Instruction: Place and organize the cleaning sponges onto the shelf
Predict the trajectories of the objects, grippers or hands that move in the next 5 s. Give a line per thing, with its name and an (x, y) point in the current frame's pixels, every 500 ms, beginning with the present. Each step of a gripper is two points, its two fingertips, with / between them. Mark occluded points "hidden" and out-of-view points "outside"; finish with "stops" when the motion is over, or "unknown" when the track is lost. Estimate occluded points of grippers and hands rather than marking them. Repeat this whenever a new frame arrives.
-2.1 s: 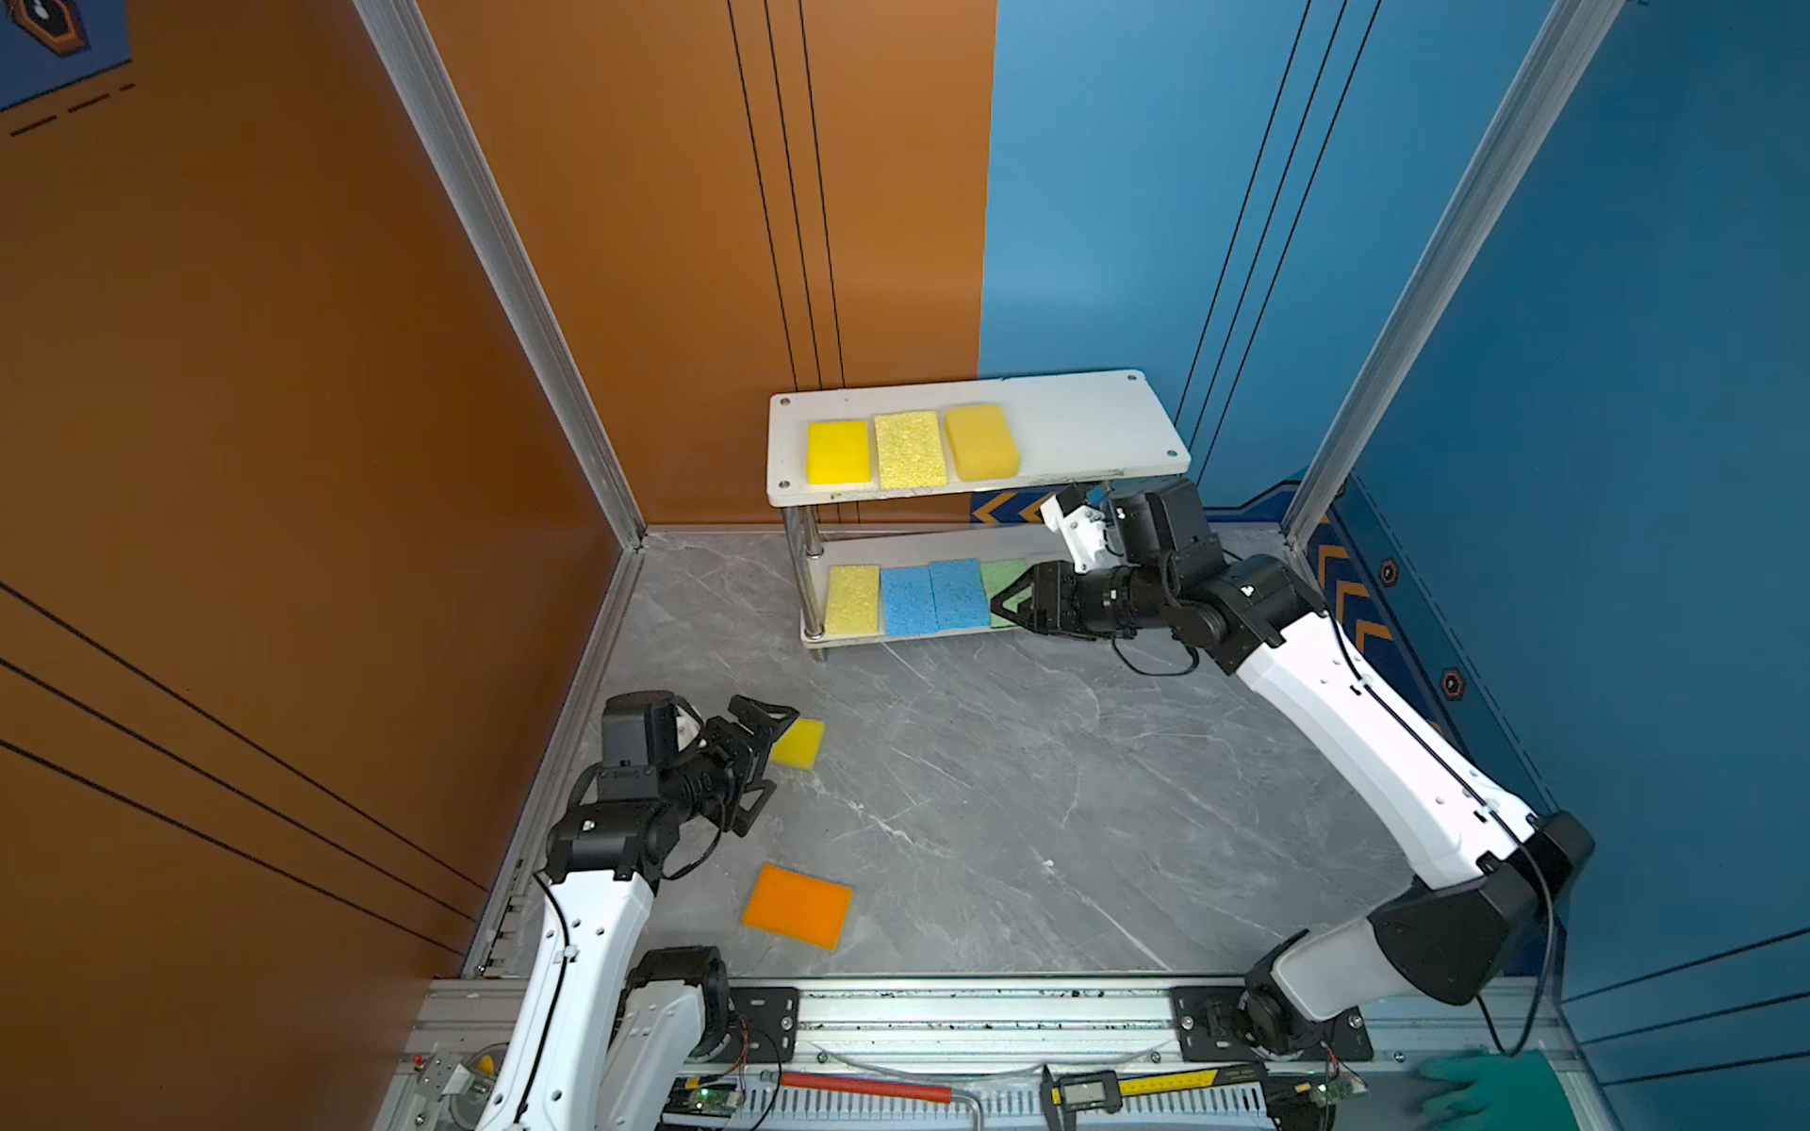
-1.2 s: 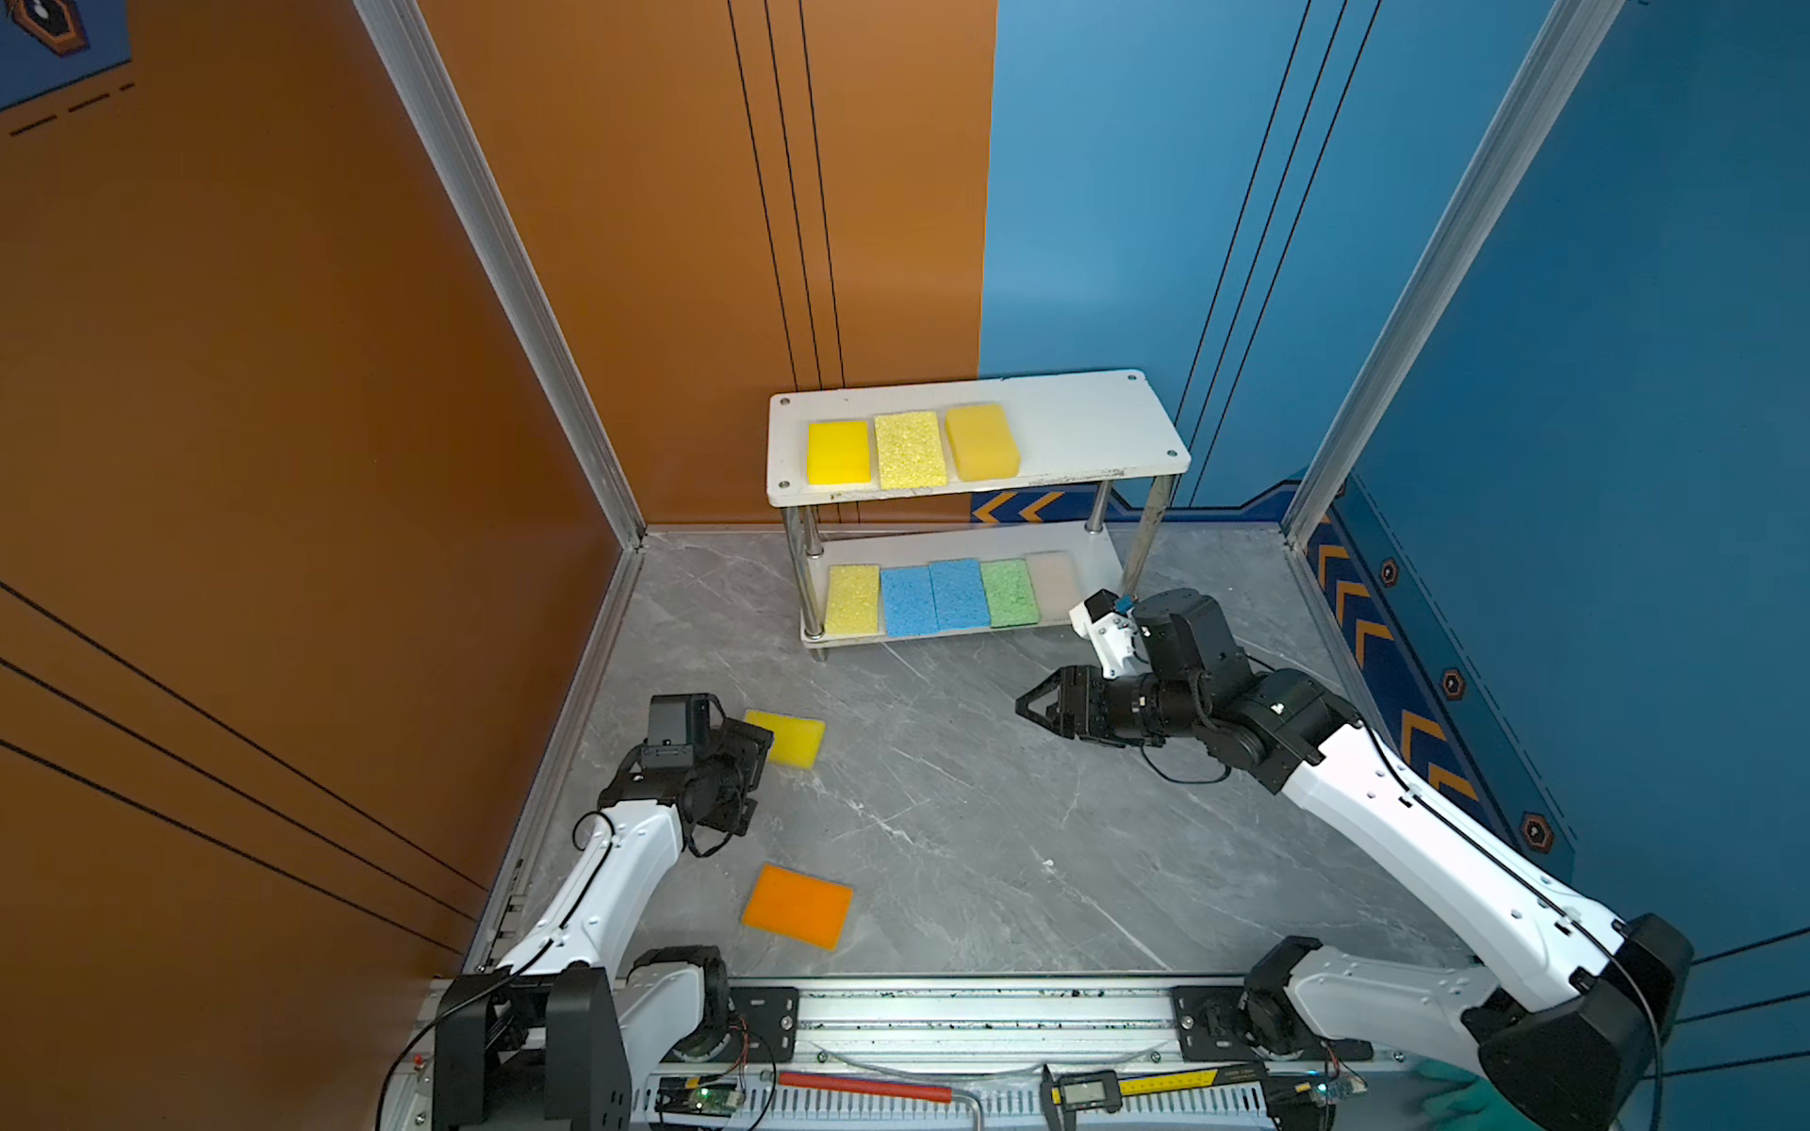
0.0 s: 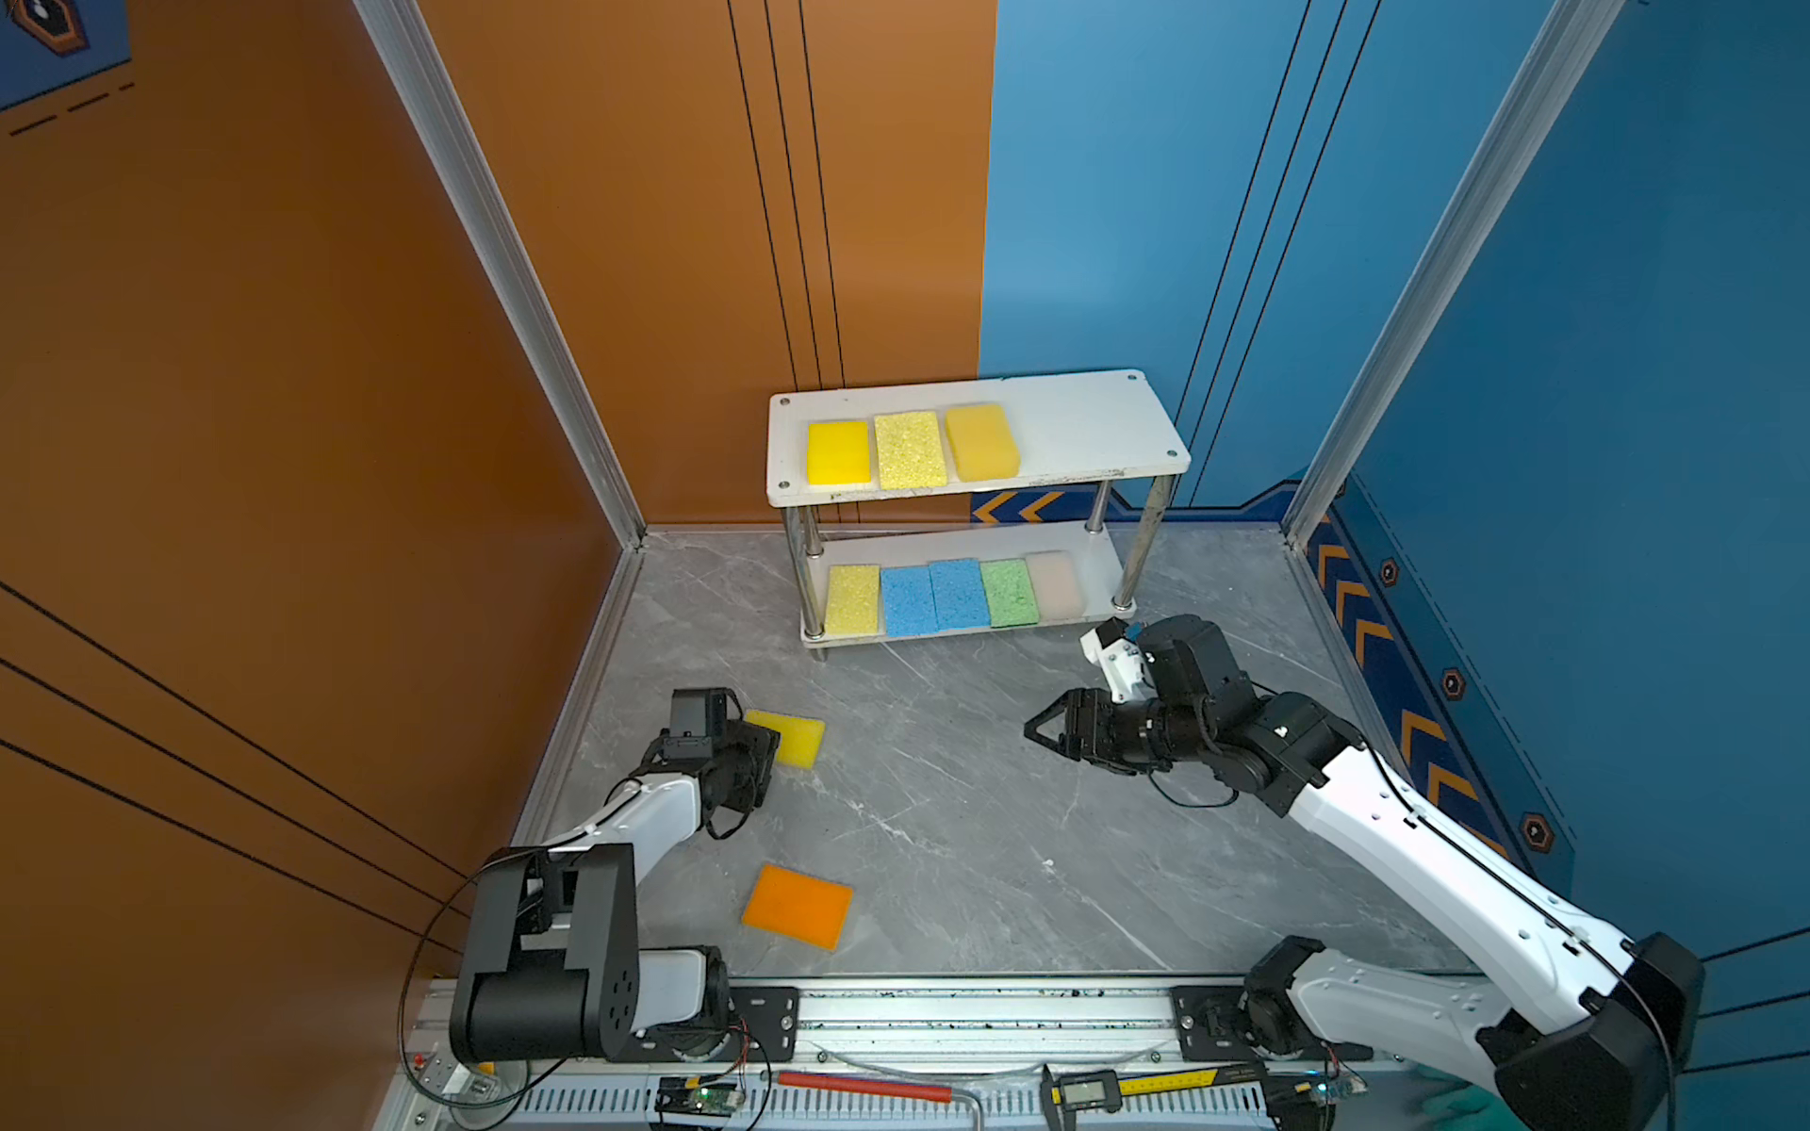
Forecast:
bright yellow sponge: (783, 738) (785, 737) (789, 737) (810, 745) (870, 787) (938, 805) (992, 774) (1011, 748) (1015, 730) (1011, 687) (1002, 685)
robot's left gripper: (768, 773)/(777, 737) (771, 761)/(777, 736) (778, 748)/(779, 744) (787, 750)/(789, 747) (853, 796)/(855, 794) (927, 832)/(929, 831) (980, 775)/(983, 774) (996, 753)/(998, 751) (991, 743)/(1014, 725) (989, 687)/(1003, 664) (991, 657)/(993, 653)
robot's right gripper: (1026, 731)/(1059, 742) (1027, 729)/(1060, 740) (1027, 729)/(1061, 740) (1024, 729)/(1062, 742) (1021, 775)/(1085, 796) (1053, 792)/(1113, 817) (1052, 747)/(1091, 771) (1028, 754)/(1048, 765) (1029, 750)/(1030, 751) (1021, 699)/(1022, 700) (1020, 698)/(1024, 713)

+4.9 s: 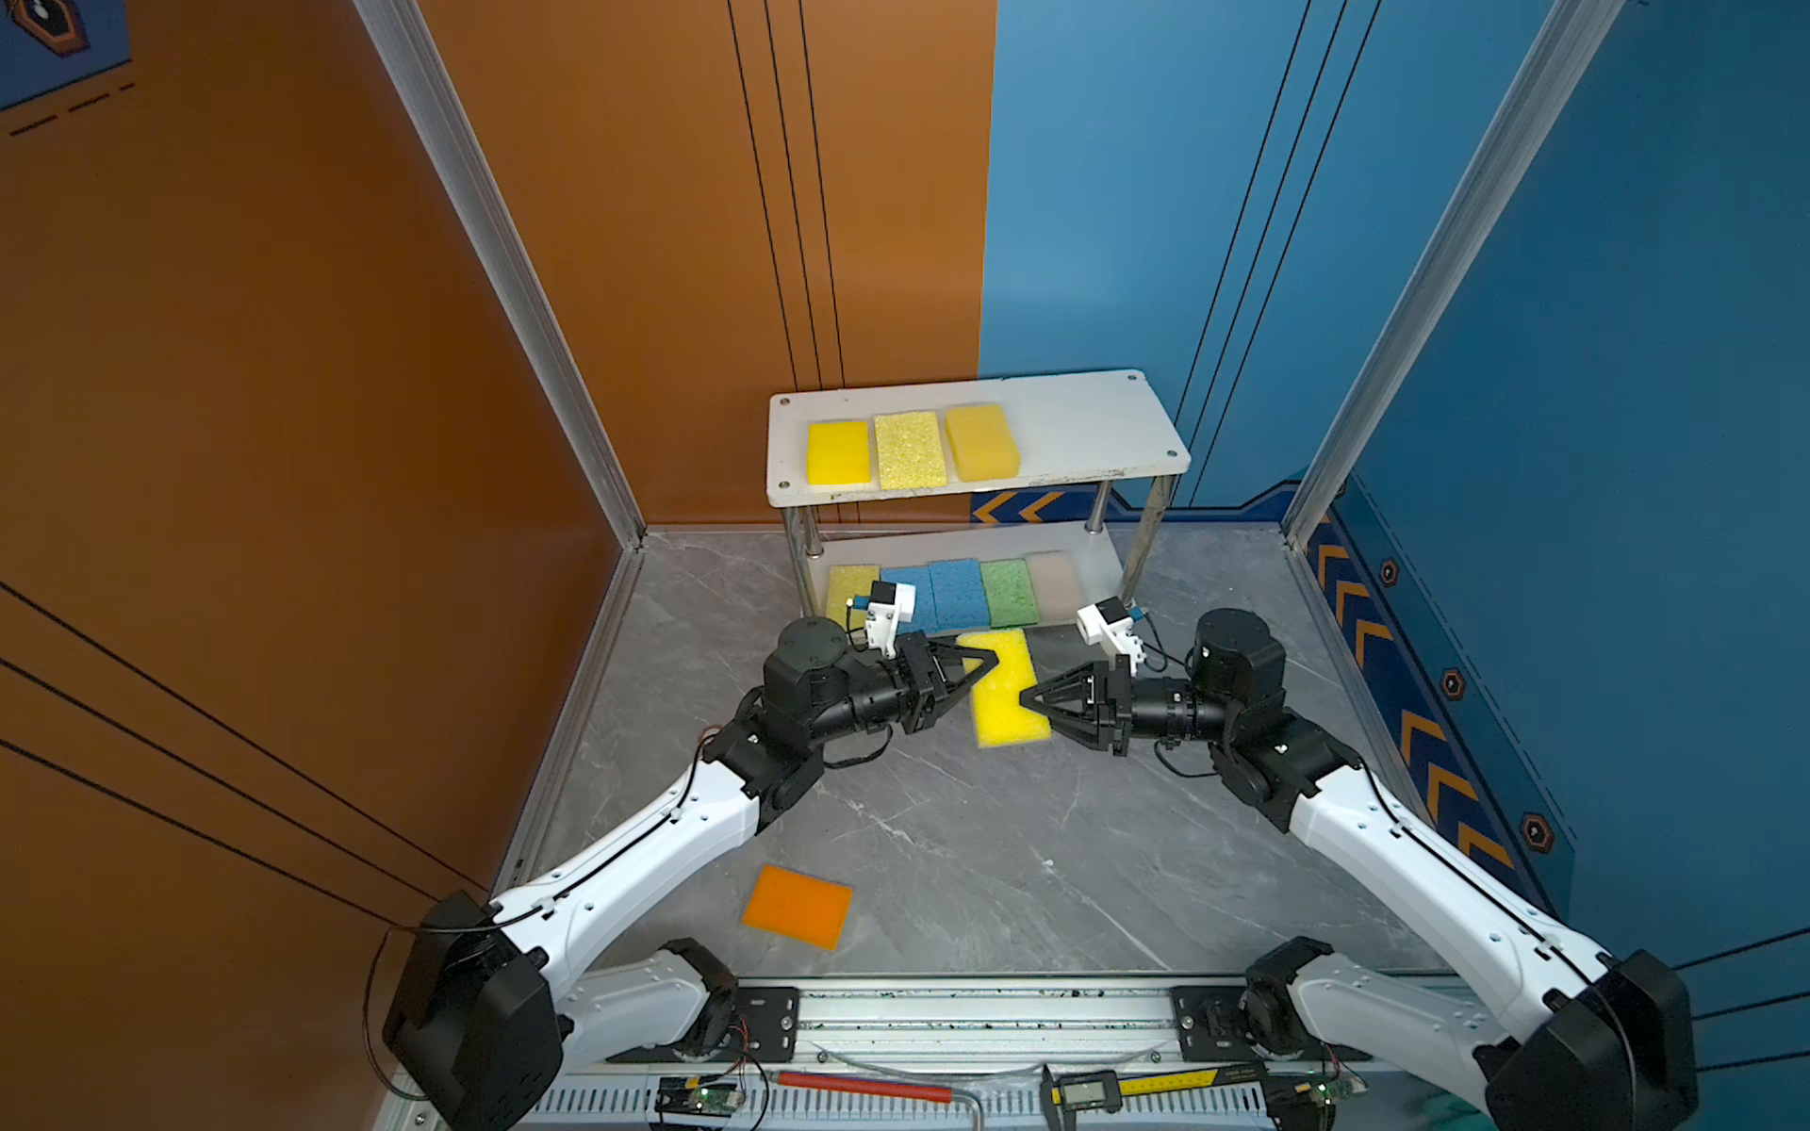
bright yellow sponge: (1004, 687) (992, 678) (1015, 651) (1071, 525) (1073, 447) (1057, 421) (1049, 422) stops
robot's left gripper: (994, 661)/(995, 657) (977, 649)/(979, 647) (929, 661)/(942, 633) (862, 729)/(887, 699) (850, 750)/(878, 718) (839, 749)/(865, 715) (827, 747)/(849, 711) (825, 750)/(845, 713) (824, 750)/(844, 713) stops
robot's right gripper: (1021, 698)/(1023, 709) (1024, 703)/(1025, 711) (1052, 692)/(1052, 696) (1107, 552)/(1109, 556) (1096, 474)/(1100, 478) (1077, 446)/(1081, 450) (1069, 447)/(1076, 453) (1067, 440)/(1078, 451) (1066, 441)/(1087, 460) (1057, 432)/(1081, 452) (1042, 432)/(1075, 451)

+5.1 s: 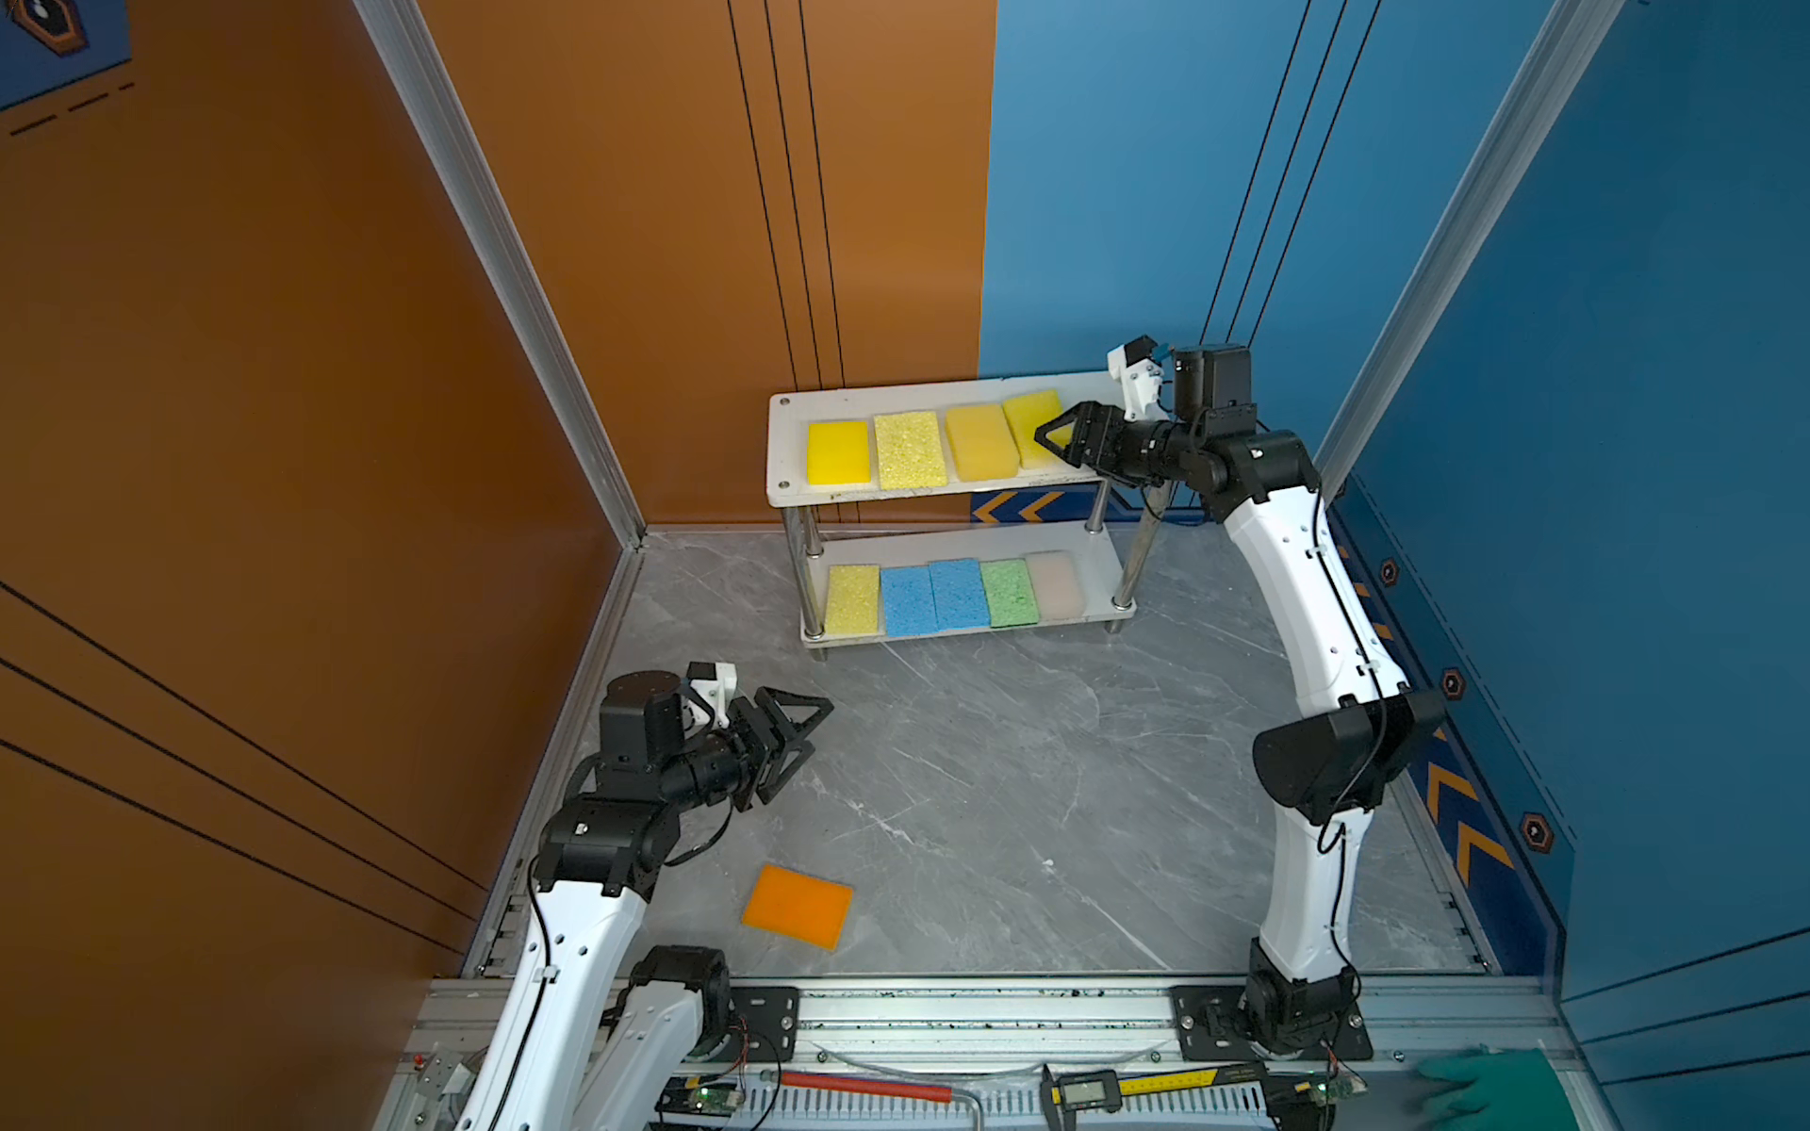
robot's left gripper: (812, 744)/(830, 705) (809, 742)/(825, 702) (809, 742)/(826, 702) (805, 741)/(823, 702) (824, 796)/(858, 744) (815, 805)/(844, 755) (804, 794)/(829, 745) (796, 798)/(818, 747) stops
robot's right gripper: (1037, 435)/(1074, 451) (1023, 444)/(1081, 448) (1028, 445)/(1089, 448) (1094, 444)/(1153, 449) (1058, 722)/(1109, 741) (933, 856)/(990, 848) (823, 884)/(870, 864) (814, 904)/(854, 883) (820, 902)/(848, 880) (828, 912)/(842, 898) (835, 898)/(837, 896)

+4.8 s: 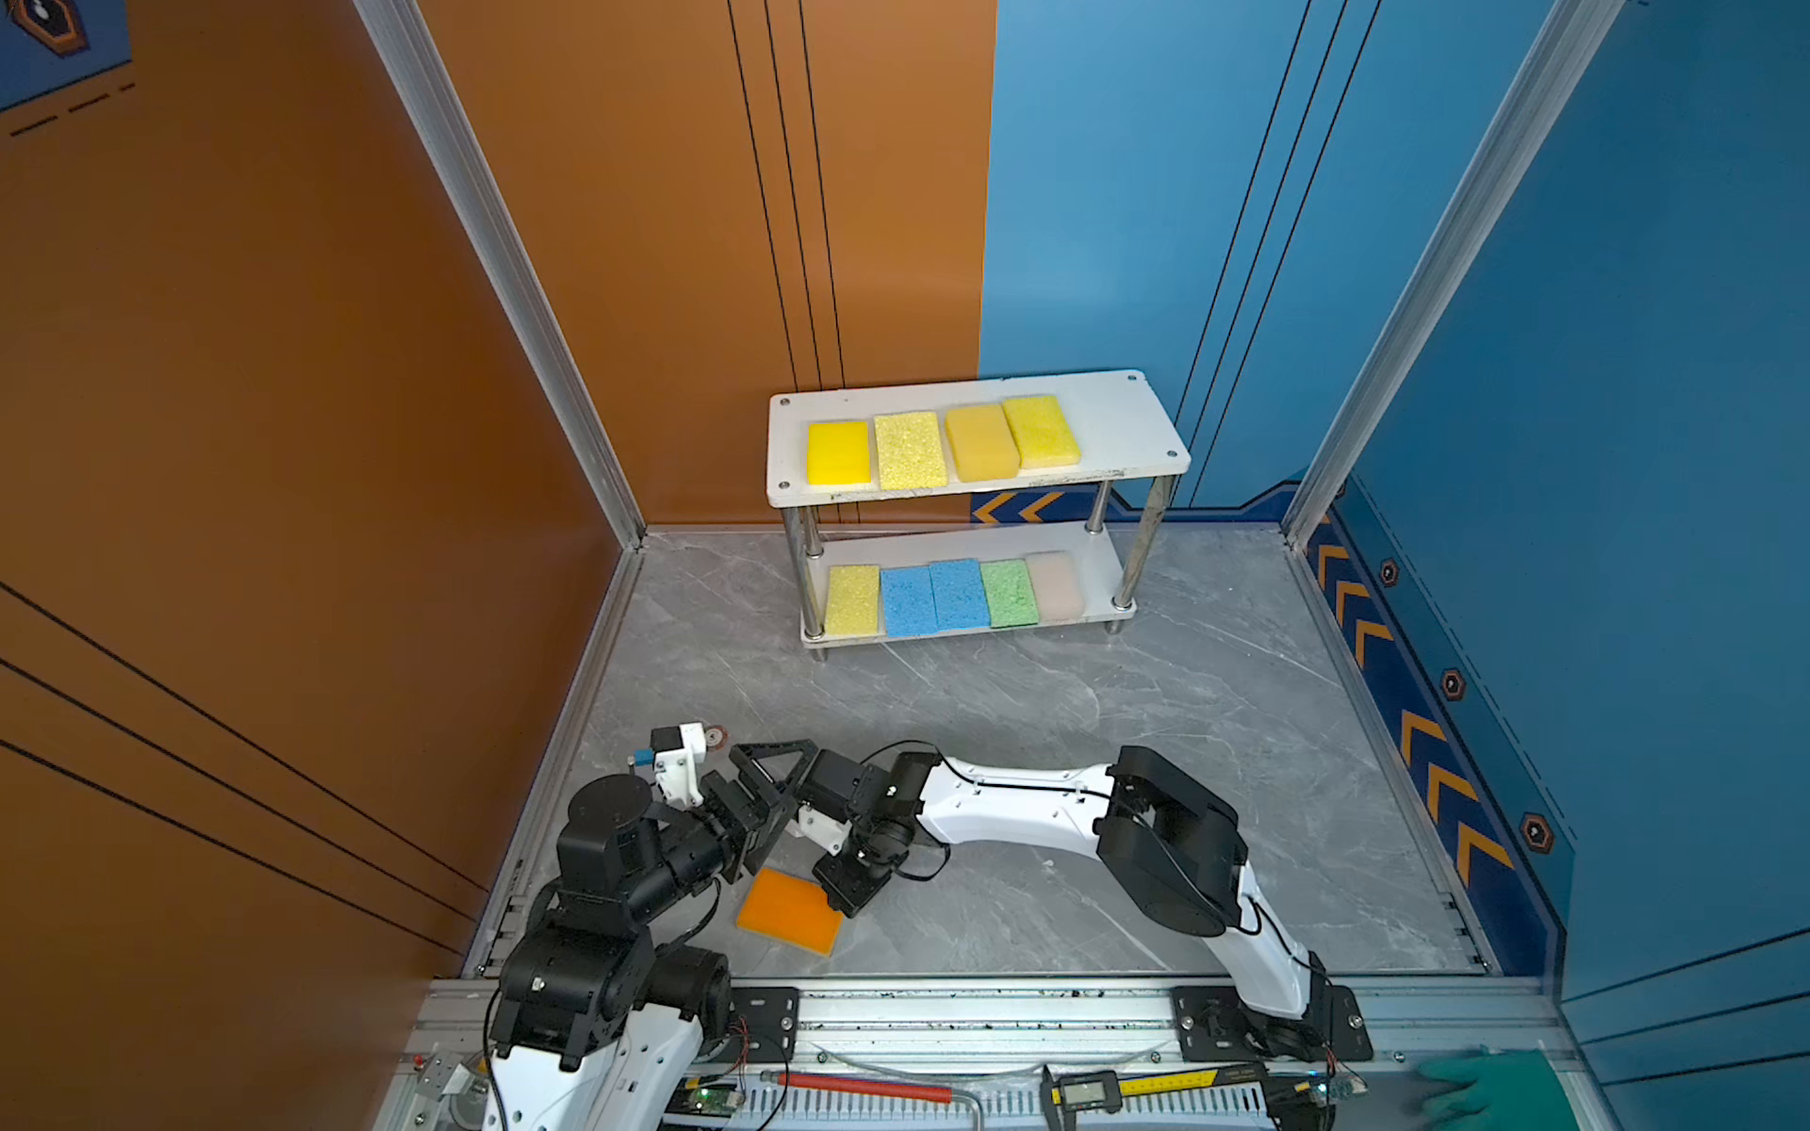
orange sponge: (792, 910) (844, 852) (943, 783) (1035, 719) (1039, 683) (1018, 693) (998, 710) (993, 715) (984, 721) (959, 718) (913, 688)
robot's left gripper: (795, 798)/(814, 746) (793, 797)/(812, 743) (803, 784)/(830, 732) (917, 767)/(966, 738) (962, 708)/(1007, 686) (972, 690)/(1008, 672) (981, 675)/(1000, 663) (983, 677)/(991, 671) (974, 683)/(980, 679) (947, 679)/(951, 674) (891, 657)/(892, 650)
robot's right gripper: (834, 902)/(837, 900) (862, 858)/(864, 857) (994, 800)/(996, 800) (1082, 743)/(1083, 744) (1081, 713)/(1082, 714) (1058, 720)/(1060, 721) (1039, 739)/(1040, 739) (1033, 746)/(1034, 746) (1027, 751)/(1028, 752) (1005, 739)/(1041, 743) (1012, 660)/(1048, 684)

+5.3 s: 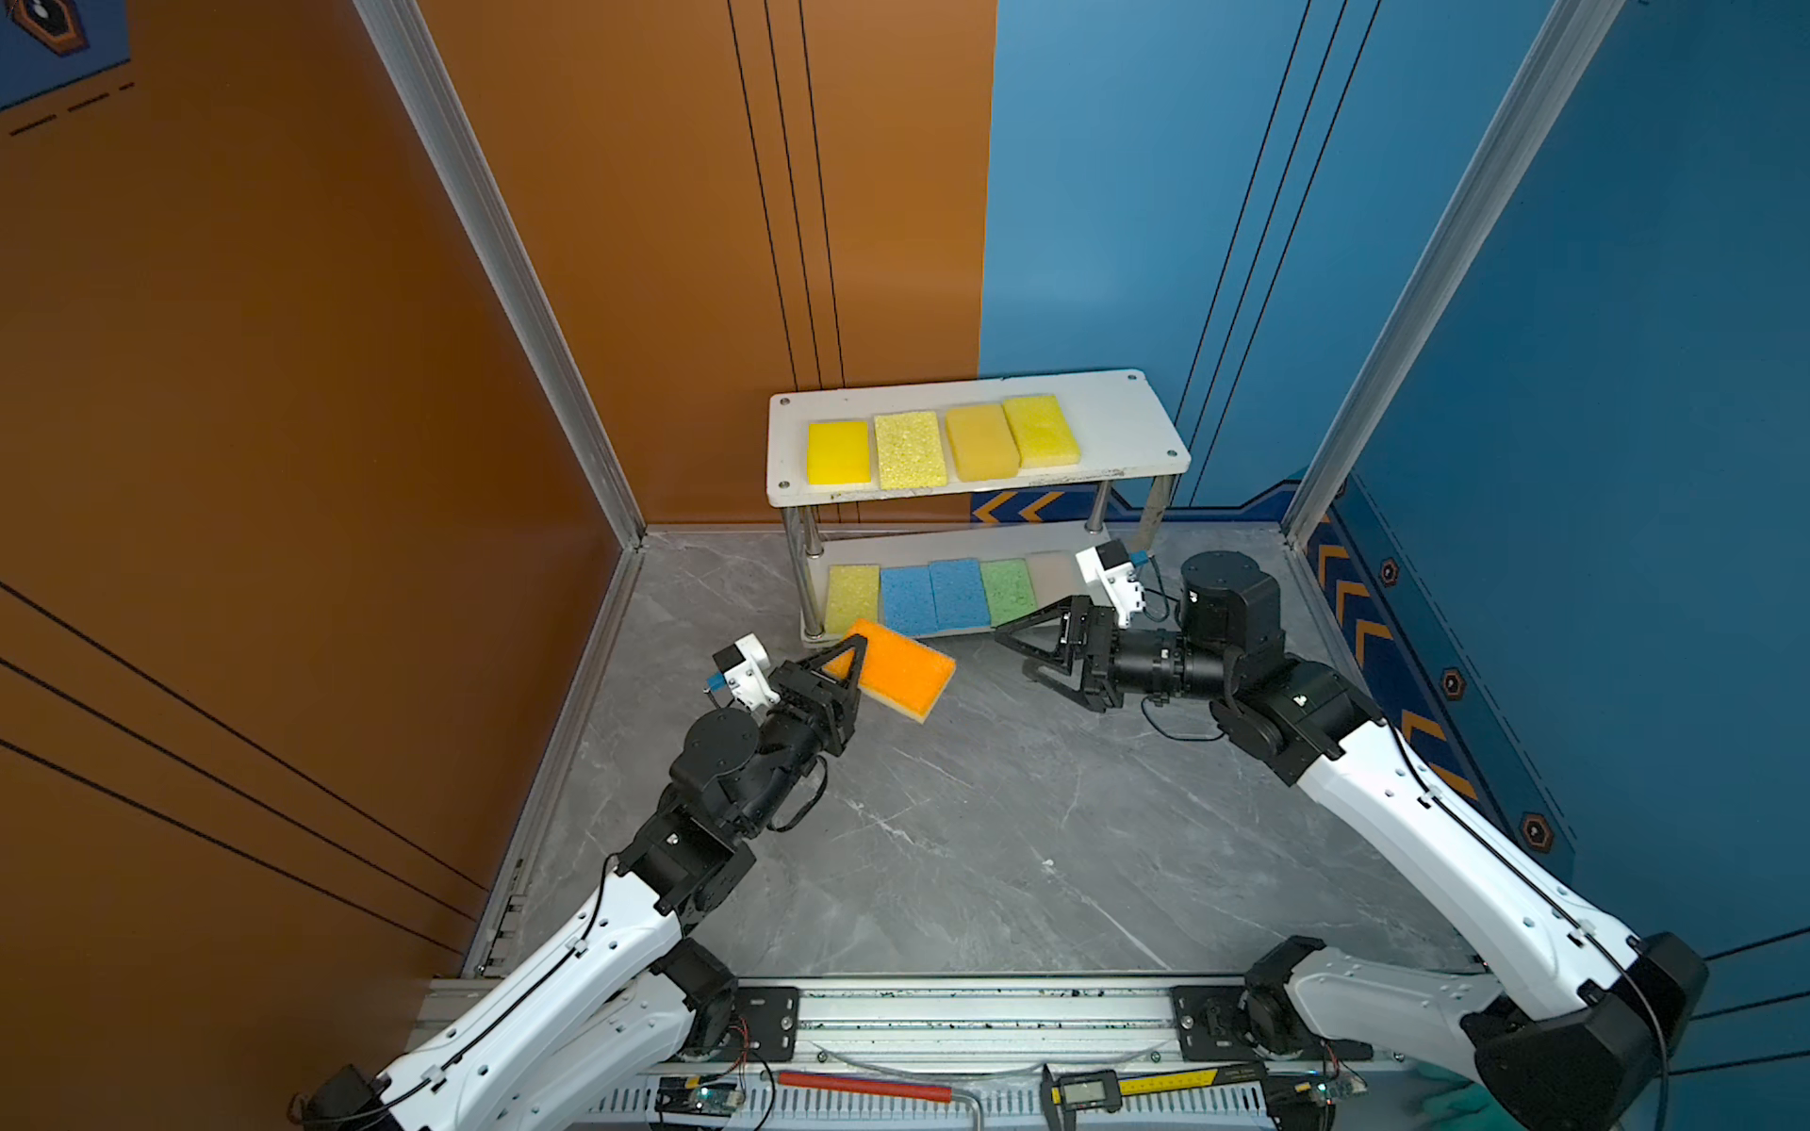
orange sponge: (891, 667) (891, 665) (891, 664) (893, 663) (894, 661) (894, 659) (940, 635) (999, 605) (1057, 574) (1115, 479) (1164, 391)
robot's left gripper: (865, 646)/(863, 638) (859, 641)/(857, 634) (864, 640)/(862, 632) (866, 642)/(864, 634) (869, 639)/(867, 631) (870, 638)/(867, 629) (881, 663)/(866, 609) (884, 672)/(882, 618) (858, 695)/(867, 640) (858, 722)/(872, 665) (834, 750)/(854, 693)
robot's right gripper: (997, 635)/(1023, 667) (961, 627)/(980, 665) (933, 634)/(947, 662) (932, 640)/(938, 655) (932, 642)/(938, 655) (934, 643)/(938, 652) (937, 642)/(940, 651) (968, 637)/(971, 646) (1104, 592)/(1105, 602) (1174, 450)/(1171, 461) (1214, 391)/(1214, 402)

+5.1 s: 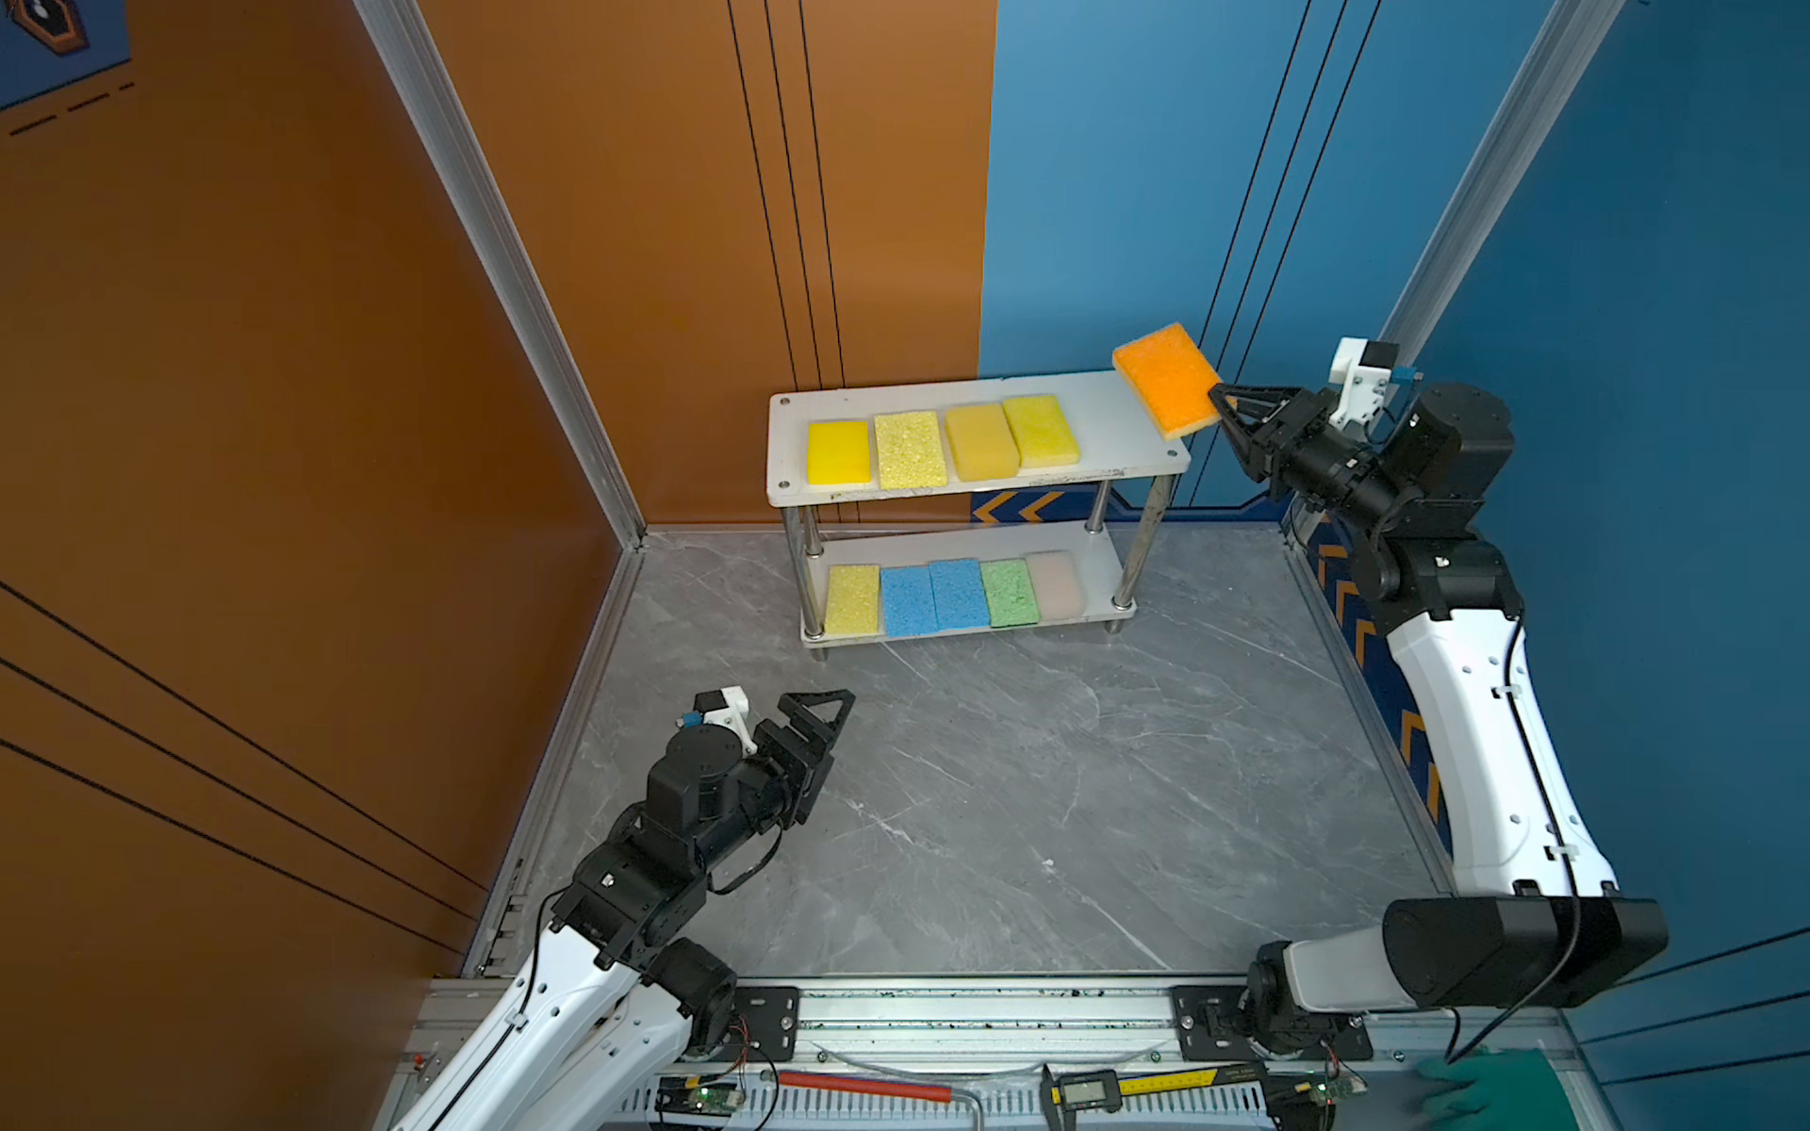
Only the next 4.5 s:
orange sponge: (1171, 379) (1171, 389) (1148, 401) (1129, 411) (1117, 415) (1110, 420) stops
robot's left gripper: (830, 755)/(851, 697) (814, 770)/(836, 710) (813, 766)/(835, 704) (810, 764)/(829, 701) (807, 766)/(825, 702) (802, 771)/(818, 707) (800, 771)/(815, 706) (789, 769)/(807, 703) stops
robot's right gripper: (1214, 390)/(1215, 402) (1208, 394)/(1212, 405) (1180, 406)/(1186, 417) (1161, 410)/(1167, 419) (1145, 415)/(1151, 424) (1139, 417)/(1144, 426) (1136, 422)/(1142, 431) (1134, 425)/(1140, 433) (1133, 430)/(1139, 439) (1144, 435)/(1150, 444)

